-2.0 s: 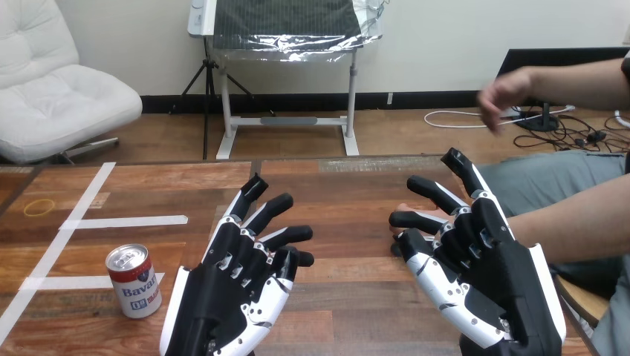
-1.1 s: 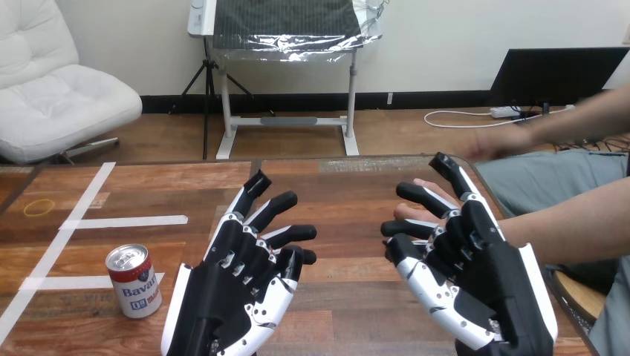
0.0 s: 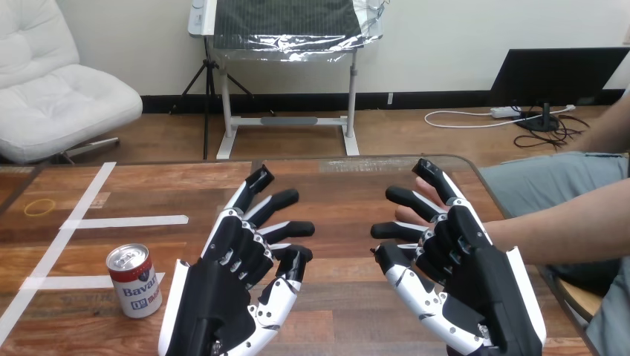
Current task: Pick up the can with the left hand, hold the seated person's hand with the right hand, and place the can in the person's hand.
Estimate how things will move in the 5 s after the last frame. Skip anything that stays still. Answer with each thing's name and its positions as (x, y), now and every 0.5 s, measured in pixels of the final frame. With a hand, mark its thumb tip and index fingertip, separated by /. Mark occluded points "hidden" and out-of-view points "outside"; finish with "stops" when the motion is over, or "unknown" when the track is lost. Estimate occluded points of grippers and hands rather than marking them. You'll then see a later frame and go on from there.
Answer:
left robot hand: (298, 250)/(269, 170) (296, 241)/(266, 161) (294, 232)/(264, 152) (291, 223)/(262, 143) (281, 214)/(243, 124) (271, 204)/(225, 105) (274, 205)/(222, 100) (263, 202)/(213, 99) (224, 183)/(162, 76) (197, 173)/(118, 61) (192, 171)/(94, 53)
right robot hand: (377, 250)/(417, 162) (381, 249)/(420, 164) (386, 248)/(423, 165) (390, 248)/(426, 166) (390, 247)/(426, 166) (390, 246)/(425, 166) (391, 245)/(427, 165) (395, 243)/(430, 164) (393, 244)/(430, 165) (392, 245)/(428, 166) (389, 246)/(424, 166)

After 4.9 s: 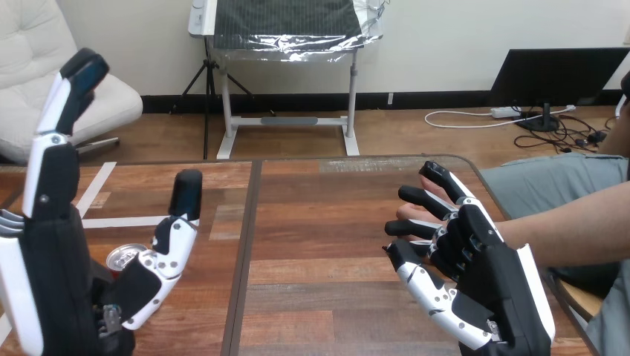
left robot hand: (190, 171)/(96, 54) (200, 170)/(87, 51) (208, 180)/(59, 62) (208, 193)/(59, 92) (199, 192)/(41, 93) (196, 200)/(42, 103) (194, 208)/(42, 113) (189, 225)/(47, 139) (183, 246)/(52, 168) (178, 266)/(57, 198) (164, 277)/(42, 213)
right robot hand: (390, 246)/(424, 166) (388, 247)/(421, 167) (385, 246)/(418, 166) (383, 241)/(416, 159) (382, 240)/(413, 158) (381, 240)/(413, 158) (381, 240)/(413, 158) (380, 241)/(412, 159) stops

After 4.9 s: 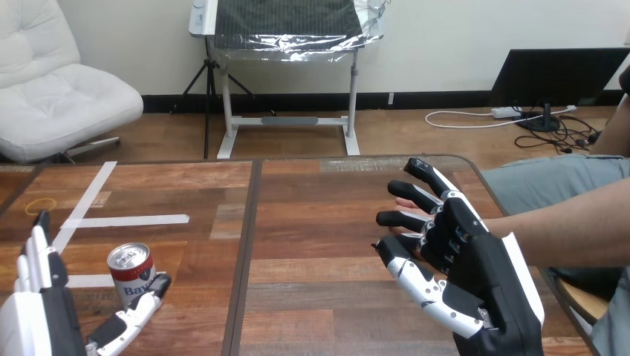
left robot hand: (165, 276)/(44, 211) (157, 281)/(33, 218) (157, 276)/(30, 211) (157, 281)/(32, 214) (161, 286)/(40, 221) (165, 290)/(48, 228) (168, 295)/(56, 234) (170, 292)/(62, 232) (168, 290)/(63, 238) (164, 289)/(59, 244) (161, 283)/(57, 244)

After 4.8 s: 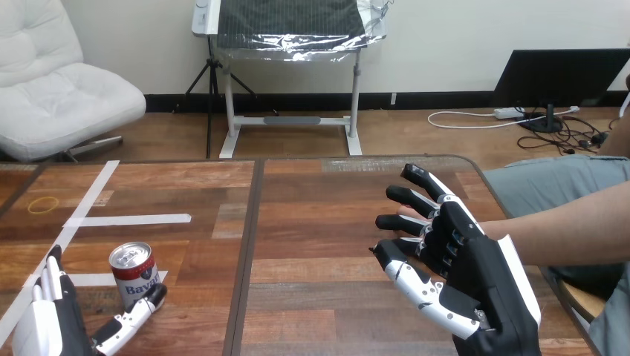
red and white beer can: (135, 281) (138, 279) (140, 277) (140, 277) (140, 277) (140, 277) (140, 277) (140, 277) (140, 277) (145, 276) (158, 273)
left robot hand: (162, 286)/(57, 246) (159, 279)/(57, 242) (157, 272)/(59, 238) (157, 268)/(64, 234) (158, 266)/(66, 232) (159, 266)/(67, 231) (159, 266)/(68, 231) (161, 266)/(71, 230) (167, 270)/(83, 230) (183, 276)/(105, 231) (208, 282)/(135, 230)
right robot hand: (377, 246)/(405, 168) (376, 246)/(404, 169) (376, 247)/(404, 169) (376, 247)/(403, 170) (376, 247)/(401, 172) (375, 247)/(400, 173) (374, 248)/(397, 174) (373, 249)/(394, 176) (372, 250)/(391, 179) (371, 251)/(389, 182) (371, 252)/(388, 184)

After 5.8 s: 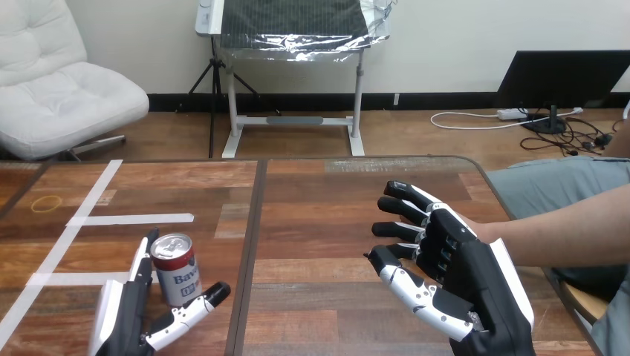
left robot hand: (226, 286)/(156, 229) (228, 285)/(158, 229) (228, 284)/(159, 229) (229, 284)/(157, 229) (228, 284)/(153, 228) (222, 276)/(144, 225) (215, 268)/(135, 222) (212, 263)/(134, 221) (211, 261)/(136, 220) (212, 261)/(139, 221) (214, 259)/(142, 220)

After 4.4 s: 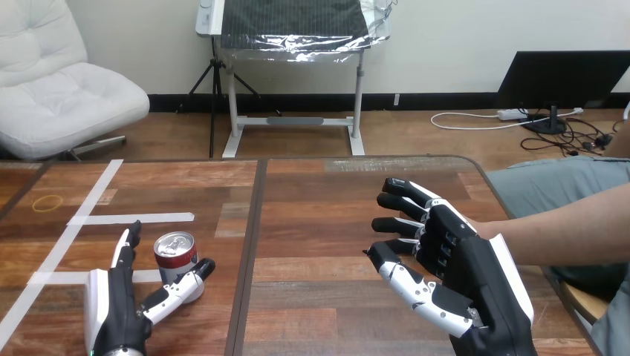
red and white beer can: (179, 270) (179, 270) (179, 270) (178, 268) (176, 265) (181, 266) (191, 267) (194, 268) (196, 268) (197, 274) (199, 275)
left robot hand: (212, 262)/(139, 221) (214, 260)/(142, 220) (214, 257)/(145, 218) (215, 254)/(150, 215) (219, 253)/(162, 215) (228, 257)/(176, 220) (236, 262)/(187, 225) (229, 265)/(187, 228) (218, 269)/(184, 230) (216, 273)/(184, 238) (218, 275)/(184, 241)

